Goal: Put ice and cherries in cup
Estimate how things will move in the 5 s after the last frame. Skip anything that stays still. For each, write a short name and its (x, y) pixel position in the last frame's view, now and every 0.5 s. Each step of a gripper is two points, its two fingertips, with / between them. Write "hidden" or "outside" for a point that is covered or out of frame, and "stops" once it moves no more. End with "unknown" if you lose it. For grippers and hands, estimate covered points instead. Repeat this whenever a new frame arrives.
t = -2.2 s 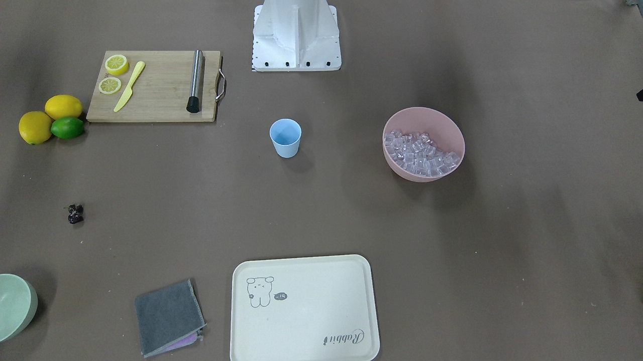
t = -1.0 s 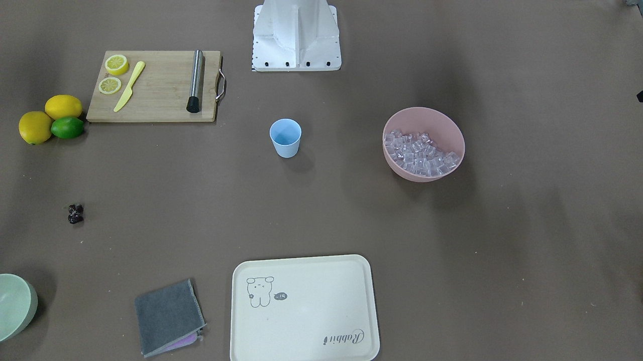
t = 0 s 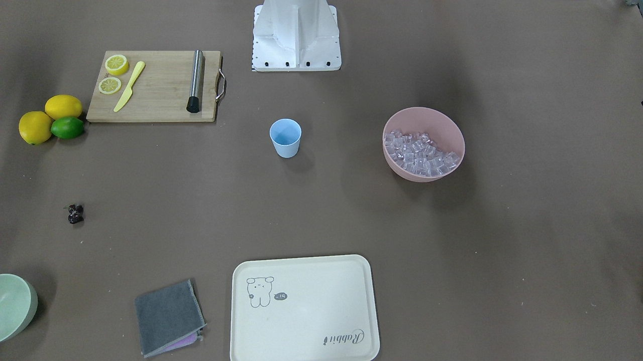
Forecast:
robot's left gripper: outside outside/(614, 120) (552, 145)/(517, 127) (465, 151)/(430, 136) (424, 152)/(387, 144) (426, 153)/(392, 149) (417, 155)/(396, 153) (415, 156)/(399, 154) (416, 156)/(400, 154) (413, 156)/(404, 155) (411, 153)/(402, 151)

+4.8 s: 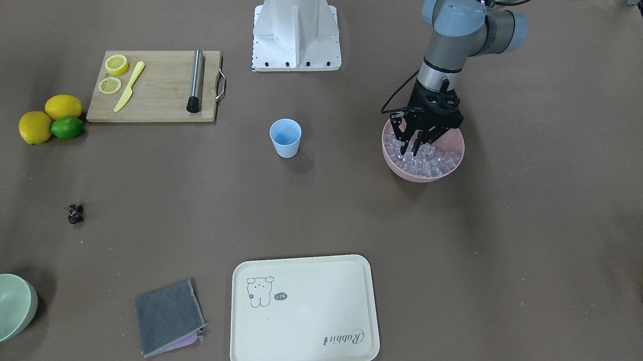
clear ice cube: (408, 155) (384, 149) (359, 142) (331, 135) (299, 126) hidden hidden hidden hidden hidden hidden
robot's left gripper: (412, 155)/(403, 154) (407, 147)/(398, 145) (382, 142)/(373, 141) (330, 132)/(322, 131) (300, 124)/(291, 123) (296, 121)/(287, 120) (303, 118)/(277, 114) (321, 112)/(288, 105) (393, 113)/(357, 106) (435, 134)/(400, 127) (440, 147)/(406, 141)

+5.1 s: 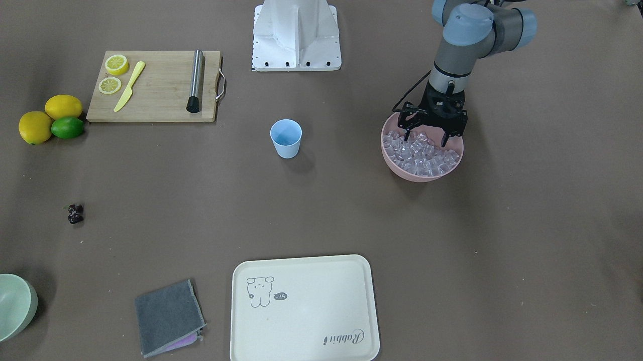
clear ice cube: (421, 138) (421, 138) (421, 138) (420, 138) (419, 139) (418, 139) (417, 139) (417, 130) (412, 130) (407, 131) (396, 132)
robot's left gripper: (441, 147)/(407, 141) (439, 145)/(407, 140) (433, 142)/(402, 136) (433, 142)/(403, 137) (425, 144)/(409, 141) (421, 143)/(411, 141) (420, 141)/(411, 139) (420, 133)/(411, 130) (416, 125)/(407, 123) (404, 128)/(395, 124) (406, 139)/(398, 134)

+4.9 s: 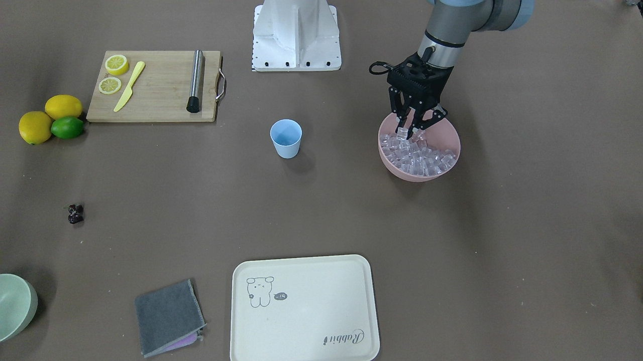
clear ice cube: (402, 132) (364, 128) (327, 124) (305, 126) (297, 134) (289, 141) stops
robot's left gripper: (407, 138)/(399, 133) (387, 140)/(379, 135) (337, 134)/(329, 130) (298, 121)/(289, 118) (292, 119)/(283, 116) (297, 121)/(278, 114) (304, 118)/(278, 108) (363, 118)/(327, 108) (426, 142)/(388, 132) (460, 169)/(422, 154) (454, 188)/(423, 169)

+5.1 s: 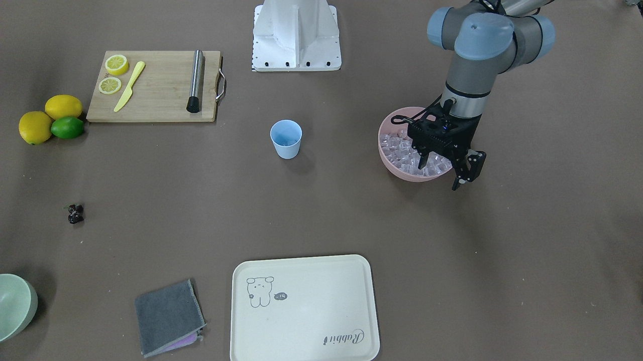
clear ice cube: hidden hidden (419, 132) (419, 132) (419, 132) (418, 131) (420, 128) (419, 127) (417, 125) (404, 123) (378, 122)
robot's left gripper: (454, 189)/(423, 169) (461, 180)/(430, 160) (449, 151)/(413, 137) (437, 134)/(403, 125) (434, 130)/(401, 123) (431, 130)/(399, 124) (432, 134)/(403, 128) (430, 135)/(406, 131) (421, 134)/(412, 132) (420, 129)/(411, 127) (409, 127)/(400, 124)

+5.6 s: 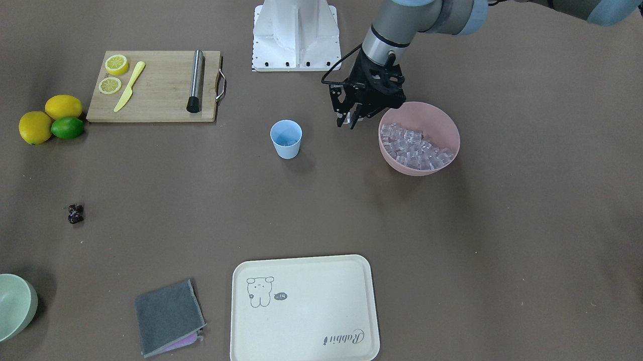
clear ice cube: (347, 119) (325, 122) (304, 124) (288, 127) (287, 135) stops
robot's left gripper: (349, 127)/(340, 126) (308, 130)/(299, 129) (294, 131)/(285, 131) (291, 131)/(281, 130) (294, 130)/(276, 128) (312, 123)/(277, 119) (359, 107)/(322, 102) (455, 95)/(414, 92) (587, 96)/(541, 91) outside outside
robot's right gripper: outside outside outside outside outside outside (25, 117)/outside (127, 129)/(89, 133) (177, 131)/(139, 133) (194, 134)/(156, 134) (190, 145)/(151, 147)

